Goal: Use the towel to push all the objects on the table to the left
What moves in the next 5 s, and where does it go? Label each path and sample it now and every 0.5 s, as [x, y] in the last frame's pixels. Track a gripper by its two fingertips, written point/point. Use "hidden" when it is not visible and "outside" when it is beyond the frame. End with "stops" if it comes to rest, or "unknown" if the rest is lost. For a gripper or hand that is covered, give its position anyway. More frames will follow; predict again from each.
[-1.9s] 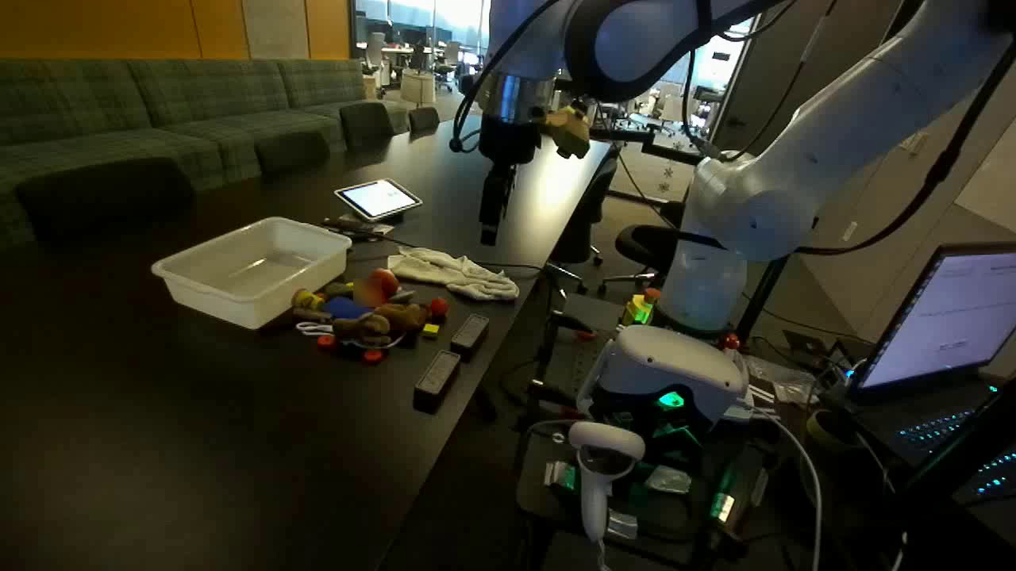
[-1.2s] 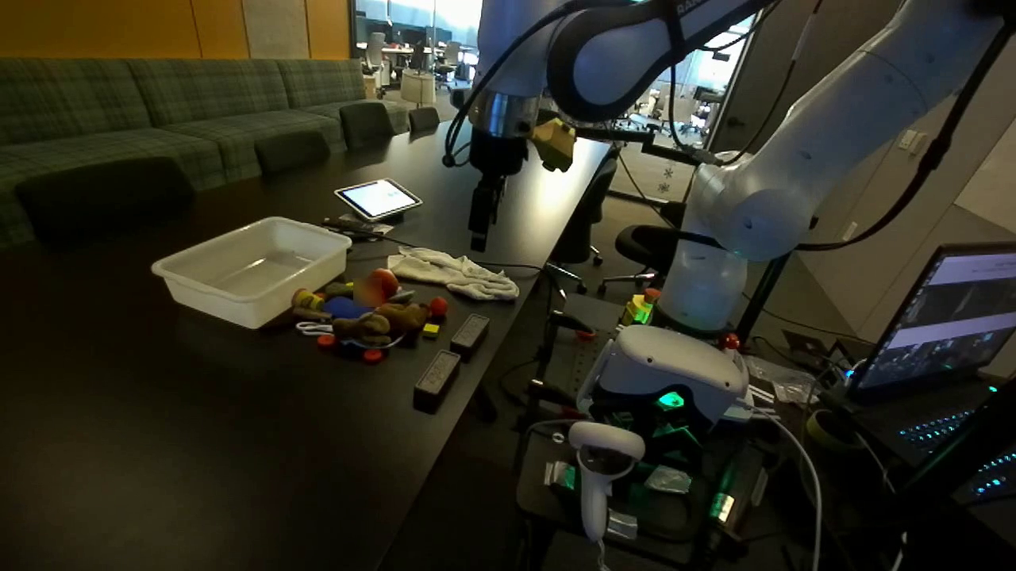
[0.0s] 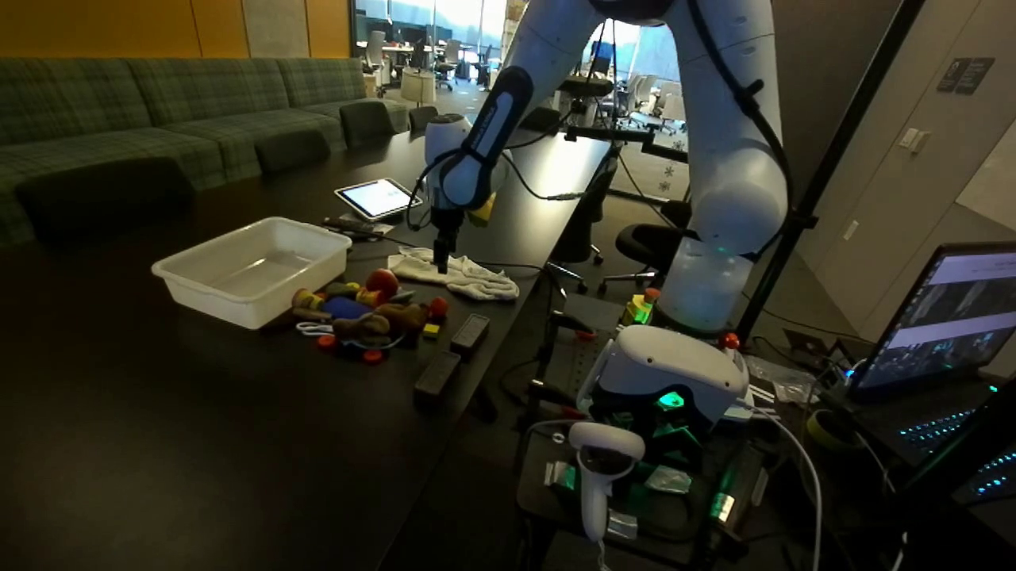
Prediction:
white towel: [454, 274] [454, 274] [454, 273] [454, 272] [462, 265] [481, 257] [505, 264] [510, 291] [497, 322] [471, 358] [441, 396]
dark rectangular eraser: [437, 381] [437, 381] [437, 381] [437, 381] [437, 381] [437, 381] [437, 381] [433, 384] [423, 394] [375, 441] [313, 503]
dark rectangular eraser: [470, 335] [470, 335] [470, 335] [470, 335] [470, 335] [470, 335] [470, 335] [467, 340] [458, 355] [422, 394] [377, 442]
brown plush animal: [381, 325] [381, 325] [381, 325] [381, 325] [381, 325] [381, 325] [381, 325] [381, 325] [381, 325] [366, 332] [346, 341]
white rope: [330, 332] [330, 332] [330, 332] [330, 332] [330, 332] [330, 332] [330, 332] [330, 332] [330, 332] [321, 337] [308, 343]
orange-red ring: [325, 341] [325, 341] [325, 341] [325, 341] [325, 341] [325, 341] [325, 341] [325, 341] [325, 341] [310, 343] [290, 347]
gripper: [450, 252]/[443, 272] [453, 263]/[444, 281] [457, 267]/[447, 283] [456, 270]/[451, 278] [461, 259]/[459, 261] [486, 238]/[486, 238] [517, 240]/[517, 240] [513, 283]/[513, 283] [494, 319]/[494, 319] [474, 356]/[474, 356] [431, 394]/[431, 394]

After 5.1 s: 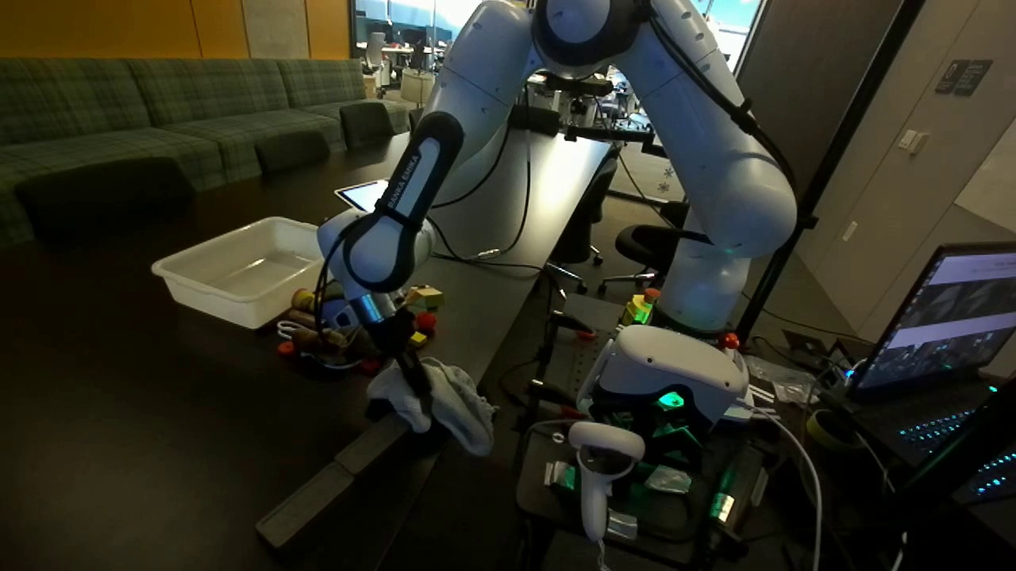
white towel: [437, 401] [429, 344] [426, 289] [448, 246] [437, 275] [437, 300] [417, 320] [389, 353] [347, 394] [305, 412] [295, 360]
dark rectangular eraser: [305, 511] [297, 518] [290, 523] stops
dark rectangular eraser: [371, 449] [367, 454] [364, 458] [364, 458] [364, 458] [364, 458] [364, 458] [364, 458] [370, 464] [377, 473] [379, 476]
brown plush animal: [343, 343] [343, 345] [343, 347] [343, 347] [343, 347] [340, 350] [327, 360] [284, 388] [227, 425] [201, 445] [194, 450]
red plush radish: hidden hidden hidden [381, 285] [381, 285] [376, 289] [354, 306] [328, 325] hidden [345, 333] [345, 333]
small yellow block: [417, 339] [417, 339] [417, 339] [417, 339] [417, 339] [414, 343] [398, 360] [378, 398] [369, 433] [365, 450] [364, 455]
red toy strawberry: [426, 322] [426, 322] [426, 322] [426, 322] [426, 322] [425, 327] [408, 346] [378, 382] [343, 438] [326, 461] [321, 466]
blue soft toy: [335, 314] [334, 315] [333, 316] [333, 316] [333, 316] [331, 317] [320, 326] [293, 340] hidden hidden [281, 341]
green plush pear: [338, 290] [338, 290] [338, 290] [338, 290] [338, 290] [336, 291] [326, 297] hidden hidden [306, 355] hidden
white rope: [306, 344] [305, 344] [303, 344] [303, 344] [303, 344] [301, 346] [293, 356] [253, 377] [209, 401] [193, 410] [189, 412]
orange-red ring: [287, 347] [281, 348] [276, 349] [276, 349] [276, 349] [273, 350] [259, 357] [218, 371] [190, 380] stops
orange-red ring: [370, 365] [368, 367] [367, 370] [367, 370] [367, 370] [366, 371] [365, 377] [355, 397] [321, 439] [298, 471] [290, 481]
gripper: [427, 397]/[428, 397] [412, 360]/[412, 360] [430, 272]/[430, 272] [452, 229]/[452, 229] [440, 261]/[440, 261] [425, 307]/[425, 307] [398, 329]/[398, 330] [366, 363]/[366, 364] [319, 416]/[319, 417] [266, 434]/[265, 435] [262, 348]/[261, 348]

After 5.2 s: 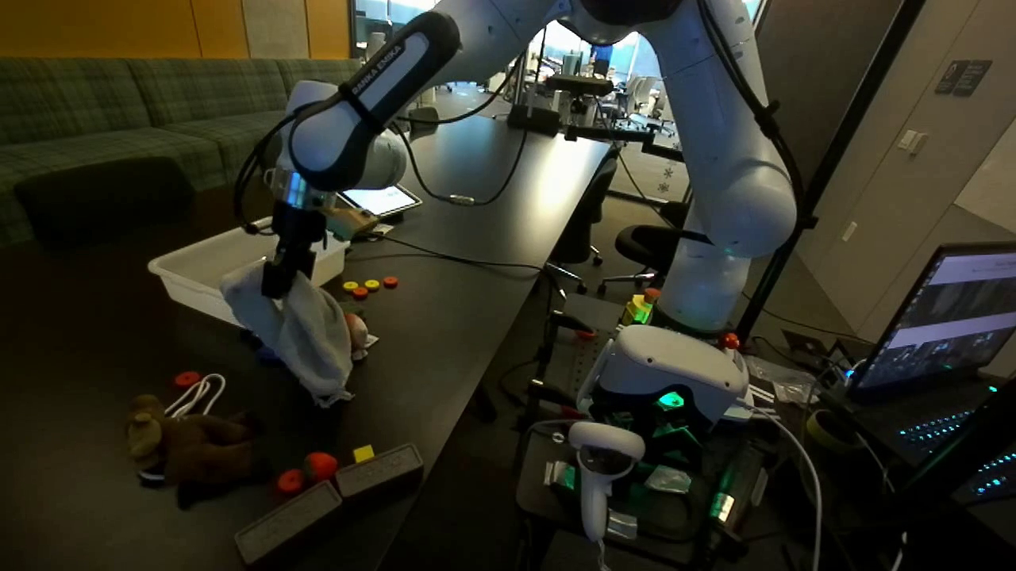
white towel: [299, 325] [349, 242] [382, 215] [389, 259] [385, 271] [378, 279] [354, 293] [318, 321] [278, 360] [250, 393] [238, 412]
brown plush animal: [194, 450] [194, 450] [194, 450] [194, 450] [194, 450] [194, 450] [194, 450] [194, 450] [182, 464] [161, 490] [143, 515]
red plush radish: [346, 333] [346, 333] [346, 333] [346, 333] [346, 333] [346, 333] [348, 336] [358, 347] [369, 354] stops
blue soft toy: [281, 341] [281, 341] [281, 341] [281, 341] [281, 341] [281, 341] [278, 343] [250, 362] [203, 399] [173, 430] [159, 452]
green plush pear: hidden [306, 355] [306, 355] [306, 355] [306, 355] [306, 355] [305, 359] [312, 379] [333, 392] [344, 394] [346, 397]
yellow tub with orange lid: hidden [317, 328] [317, 328] [317, 328] [317, 328] [317, 328] [315, 331] [306, 357] [302, 397] [310, 423] [322, 435]
yellow toy can: hidden [297, 305] [297, 305] [297, 305] [297, 305] [297, 305] [292, 307] [259, 325] [223, 344] [209, 351] hidden
white rope: [189, 412] [189, 412] [189, 412] [189, 412] [189, 412] [189, 412] [189, 412] [182, 414] [139, 434] [93, 464] [70, 490]
yellow ring: [371, 285] hidden [371, 285] [371, 285] [370, 285] hidden hidden hidden hidden [254, 440] [246, 465]
gripper: [283, 306]/[283, 306] [342, 214]/[342, 214] [376, 190]/[376, 190] [382, 237]/[382, 237] [383, 265]/[382, 265] [370, 282]/[370, 282] [341, 297]/[341, 297] [298, 329]/[298, 330] [258, 379]/[258, 379] [230, 436]/[230, 436] [219, 414]/[219, 414]

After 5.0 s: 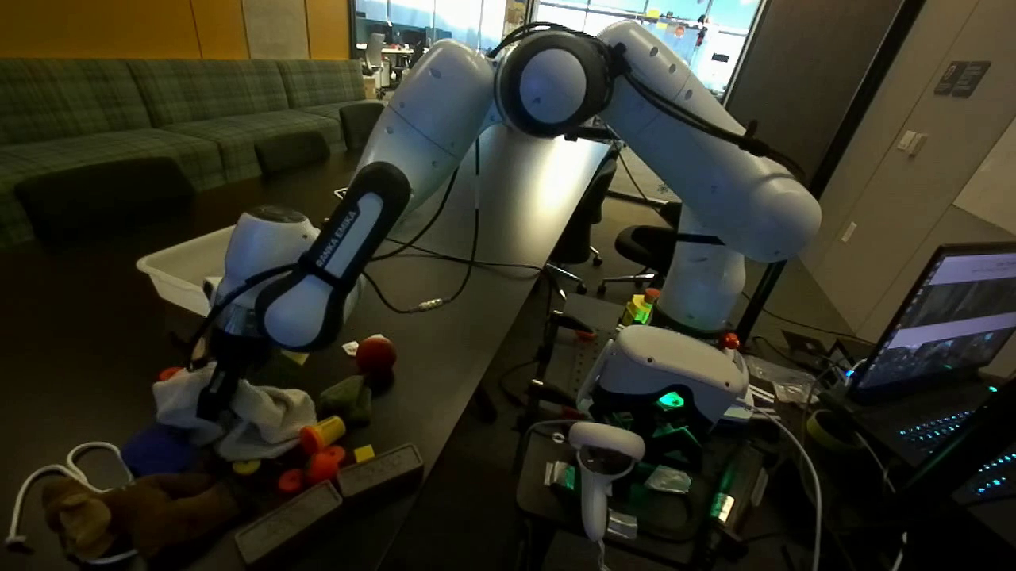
white towel: [238, 412] [273, 339] [345, 257] [418, 249] [437, 286] [426, 312] [402, 344] [369, 381] [343, 388] [333, 350] [347, 314]
red plush radish: [375, 355] [375, 355] [375, 355] [375, 355] [375, 355] [375, 356] [365, 378] [342, 417] [336, 430] [354, 413] [361, 403]
green plush pear: [346, 397] [346, 397] [346, 397] [346, 397] [346, 397] [346, 397] [336, 411] [313, 444] [303, 457] [310, 450] [312, 449]
yellow tub with orange lid: [322, 435] [316, 430] [316, 430] [317, 431] [315, 429] [317, 431] [301, 440] [273, 467] [259, 480] stops
yellow toy can: hidden [224, 346] [252, 344] [235, 344] stops
gripper: [219, 414]/[219, 414] [255, 311]/[255, 311] [332, 231]/[332, 231] [415, 224]/[415, 224] [428, 279]/[428, 279] [409, 319]/[409, 319] [384, 354]/[383, 355] [343, 396]/[343, 396] [313, 406]/[313, 406] [318, 329]/[318, 329] [338, 289]/[338, 290]

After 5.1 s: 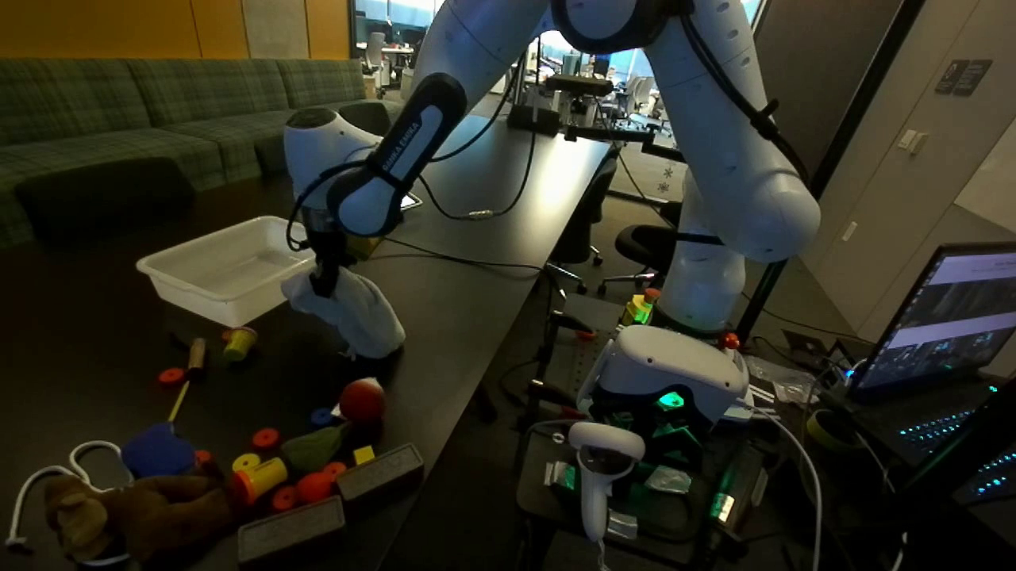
white towel: [349, 309] [333, 337] [326, 341] [290, 353] [250, 366] [209, 380] [124, 320] [170, 221] [200, 236] [228, 260] [241, 271]
yellow toy can: [240, 344] [237, 344] [232, 344] hidden hidden hidden hidden [176, 365] stops
orange-red ring: [172, 376] [172, 376] [172, 376] hidden hidden hidden [133, 384] stops
gripper: [338, 289]/[337, 290] [310, 319]/[310, 319] [296, 327]/[296, 327] [276, 318]/[275, 318] [234, 340]/[234, 341] [167, 358]/[166, 359] [114, 283]/[113, 284] [161, 183]/[160, 183] [230, 173]/[213, 177] [267, 169]/[233, 179] [297, 151]/[264, 165]

